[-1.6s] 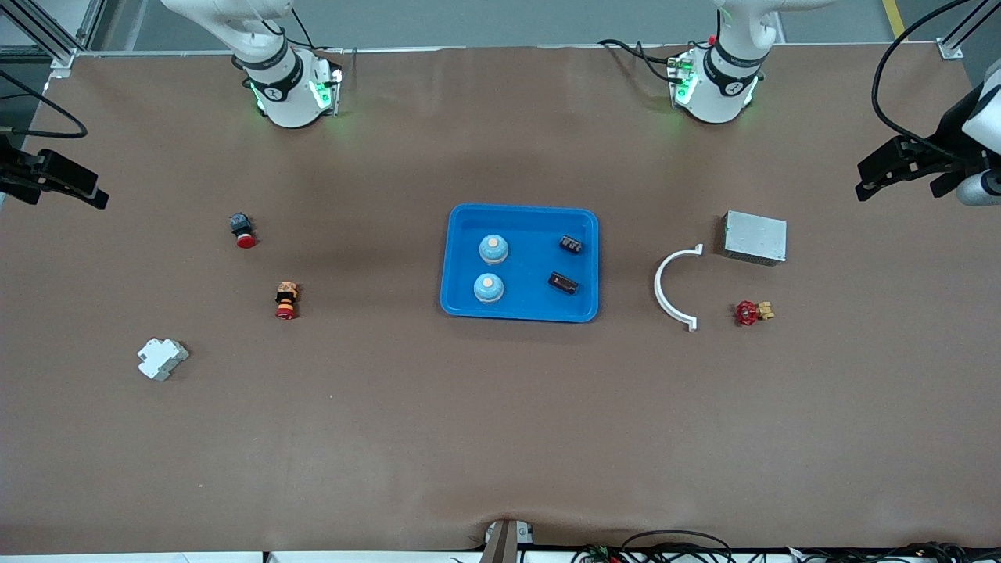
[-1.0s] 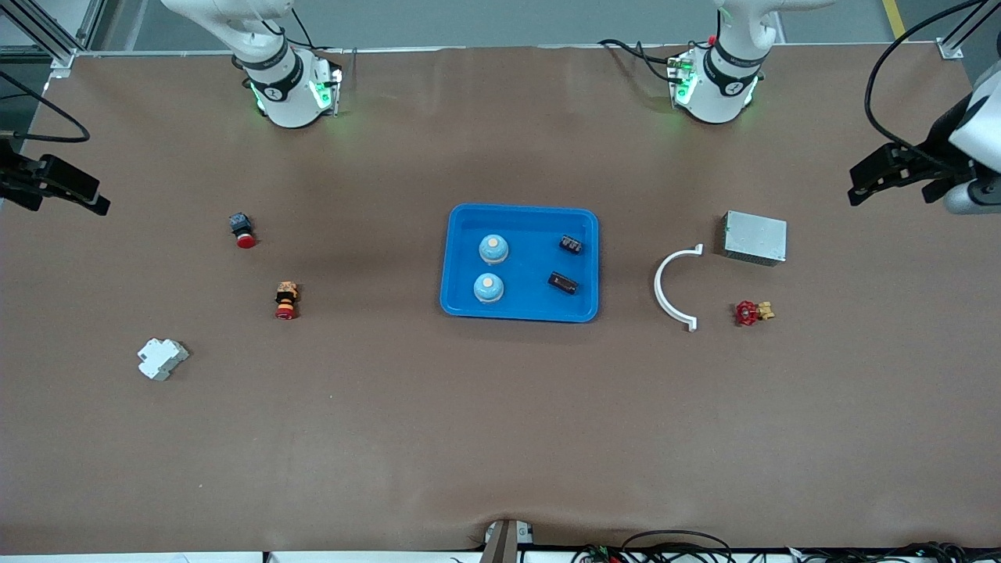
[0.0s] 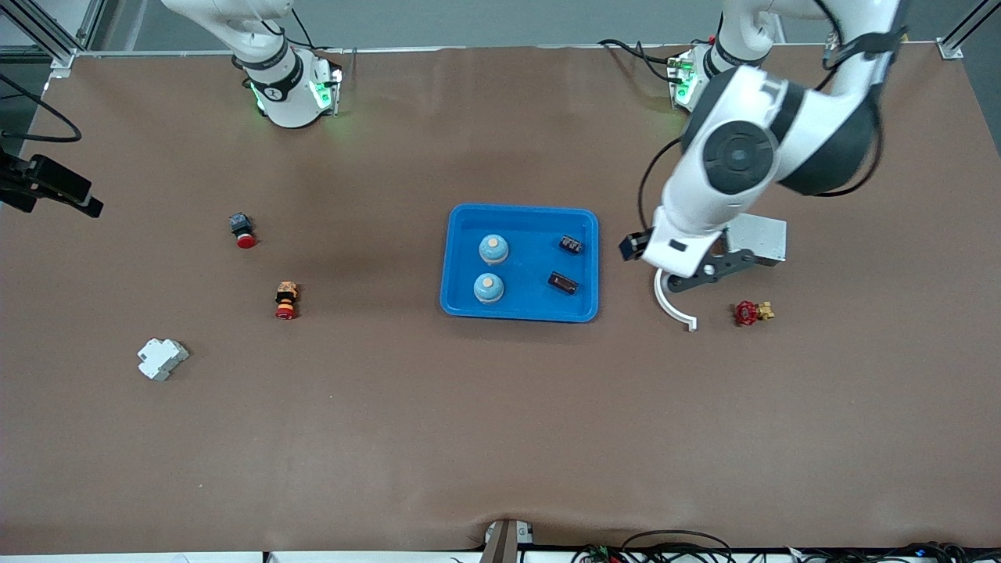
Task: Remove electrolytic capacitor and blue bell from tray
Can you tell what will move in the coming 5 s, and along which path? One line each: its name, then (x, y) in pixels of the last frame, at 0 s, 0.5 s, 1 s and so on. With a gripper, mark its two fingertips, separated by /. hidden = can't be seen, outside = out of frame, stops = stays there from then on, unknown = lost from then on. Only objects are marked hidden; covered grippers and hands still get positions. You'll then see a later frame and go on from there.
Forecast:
robot's left gripper: (637, 254)/(686, 236) (585, 257)/(615, 228) (557, 263)/(574, 236) (555, 264)/(570, 238) (564, 256)/(571, 244) (613, 263)/(620, 249) (662, 273)/(667, 259) (693, 287)/(697, 272) (698, 293)/(704, 274) (701, 308)/(713, 269) (703, 312)/(715, 270)
robot's right gripper: (37, 207)/(99, 211) (119, 202)/(172, 216) (280, 195)/(324, 216) (383, 200)/(420, 224) (434, 224)/(466, 250) (456, 253)/(485, 280) (464, 266)/(492, 294) (468, 267)/(495, 294) (470, 270)/(497, 297) (476, 276)/(493, 294) (477, 276)/(494, 295)

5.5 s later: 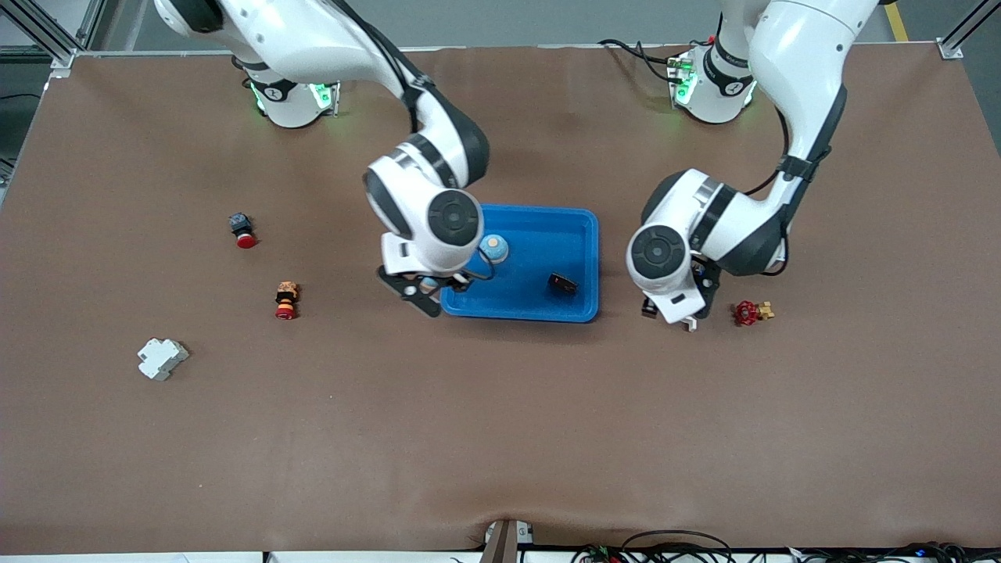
blue bell: (430, 283) (283, 271) (200, 280) (192, 281) (198, 280) (211, 282) (224, 286) (236, 289) stops
robot's left gripper: (654, 302)/(665, 260) (595, 296)/(603, 256) (571, 290)/(577, 265) (560, 288)/(565, 273) (557, 287)/(561, 275) (561, 293)/(565, 280) (653, 288)/(657, 274) (740, 297)/(749, 285) (785, 313)/(794, 302) (798, 323)/(807, 313) (792, 328)/(802, 319)
robot's right gripper: (419, 262)/(443, 280) (263, 264)/(297, 274) (182, 275)/(216, 280) (175, 279)/(206, 281) (181, 276)/(209, 278) (196, 280)/(222, 283) (214, 287)/(239, 290) (221, 287)/(245, 291) (215, 286)/(251, 293) (201, 295)/(239, 301) (200, 290)/(242, 302)

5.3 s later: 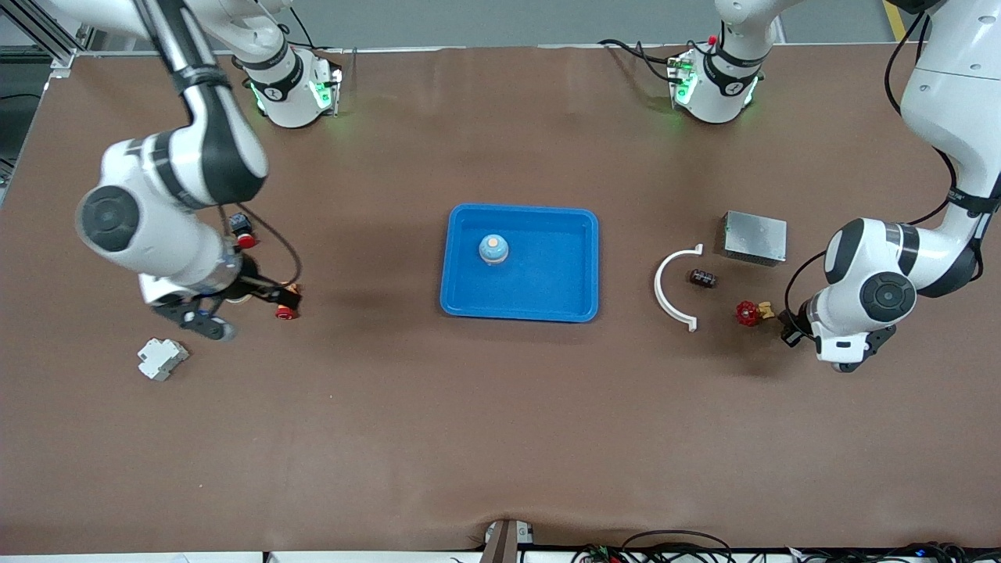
blue bell: (493, 249) (493, 249) (493, 249) (493, 249) (493, 249) (493, 249) (493, 249) (493, 249) (493, 249) (484, 249) (414, 264)
robot's left gripper: (790, 330)/(799, 321) (789, 329)/(799, 320) (782, 338)/(806, 315) (785, 352)/(815, 322) (777, 350)/(812, 320) (790, 345)/(831, 314) (814, 317)/(865, 288) (831, 285)/(892, 263) (838, 265)/(903, 247) (839, 264)/(904, 246) (847, 255)/(919, 244)
robot's right gripper: (256, 284)/(297, 302) (358, 249)/(396, 274) (432, 231)/(464, 259) (466, 230)/(494, 257) (472, 229)/(500, 255) (481, 230)/(507, 255) (479, 233)/(505, 258) (478, 234)/(505, 260) (481, 240)/(502, 259) (480, 243)/(499, 260) (401, 247)/(428, 263)

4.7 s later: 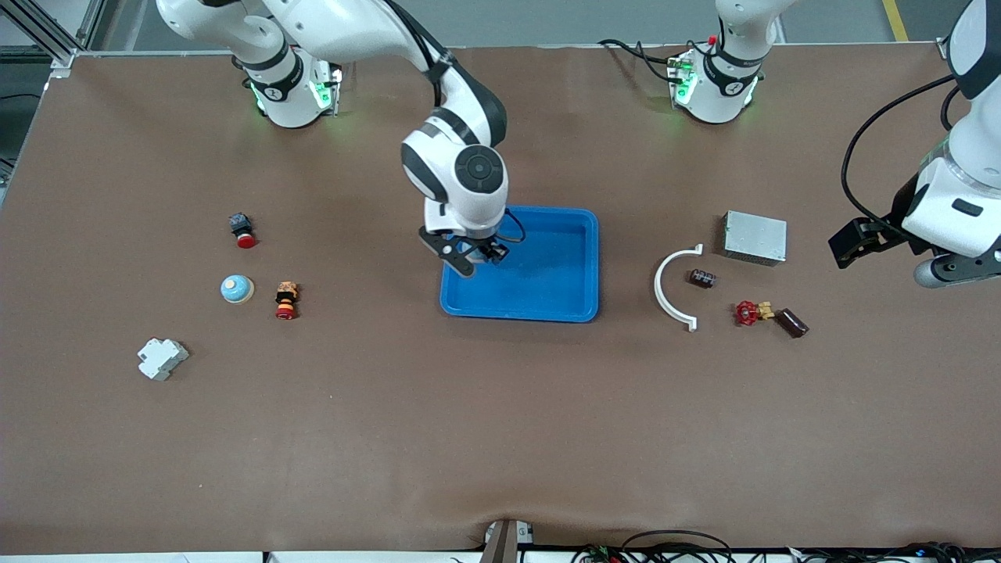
blue bell: (479, 249) (375, 274) (261, 316) (209, 344) (202, 342) (209, 338) (212, 342) (216, 346) stops
robot's left gripper: (842, 262)/(910, 249) (845, 236)/(915, 226) (846, 185)/(917, 181) (852, 167)/(924, 167) (852, 171)/(924, 171) (852, 171)/(924, 172) (841, 171)/(911, 169) (830, 181)/(898, 179) (841, 180)/(911, 176) (840, 185)/(909, 182) (846, 196)/(915, 191)
robot's right gripper: (465, 238)/(486, 256) (355, 268)/(384, 282) (242, 317)/(274, 324) (190, 345)/(222, 348) (183, 344)/(212, 346) (191, 339)/(218, 342) (194, 342)/(221, 345) (199, 346)/(226, 349) (201, 349)/(227, 352) (202, 349)/(228, 353) (191, 348)/(229, 354)

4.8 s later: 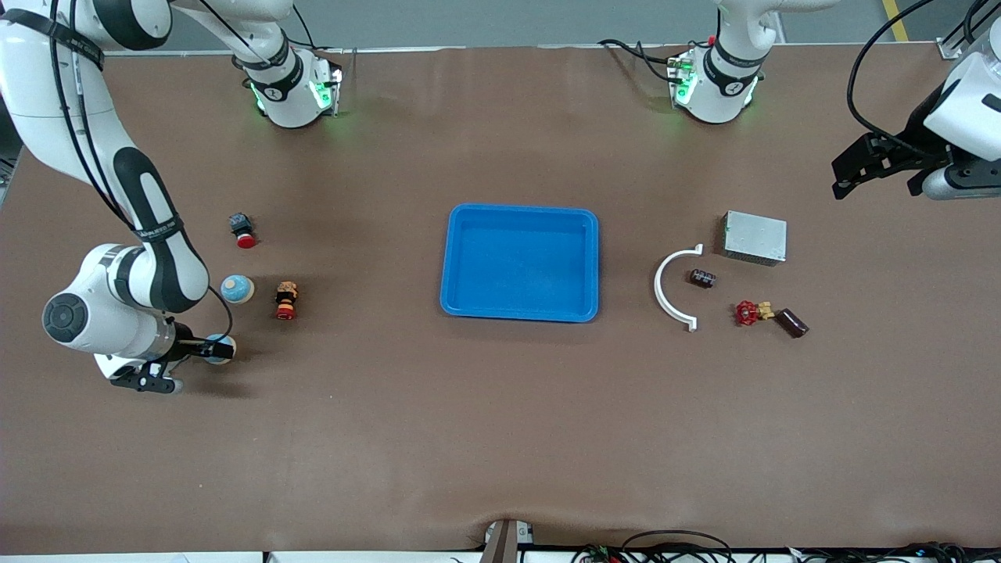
robot's left gripper: (838, 194)/(907, 190) (853, 197)/(922, 191) (865, 185)/(935, 179) (870, 185)/(940, 178) (869, 185)/(938, 178) (869, 185)/(938, 178) (870, 185)/(940, 177) (871, 184)/(940, 176) (868, 183)/(938, 176) (857, 182)/(927, 176) (856, 182)/(926, 176)
robot's right gripper: (192, 348)/(228, 354) (192, 349)/(229, 354) (192, 349)/(229, 354) (192, 346)/(230, 352) (184, 345)/(222, 351) (147, 338)/(192, 342) (132, 312)/(184, 313) (124, 275)/(183, 277) (108, 253)/(169, 255) (93, 246)/(156, 246) (73, 245)/(134, 246)

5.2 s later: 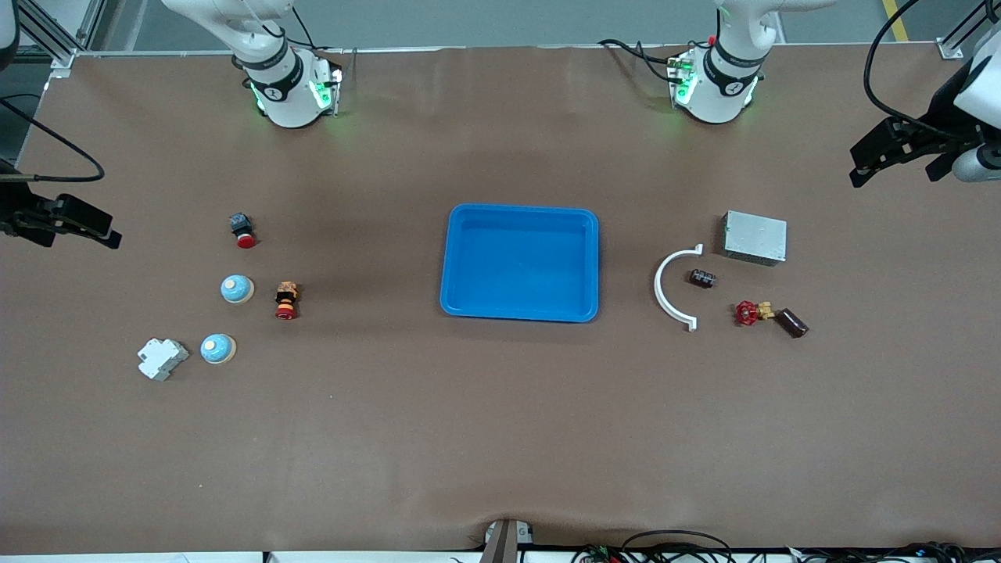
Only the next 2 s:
robot's right gripper: (56, 241)/(116, 242) (47, 238)/(108, 239) (44, 238)/(106, 239) (36, 235)/(100, 237) (34, 230)/(97, 234)

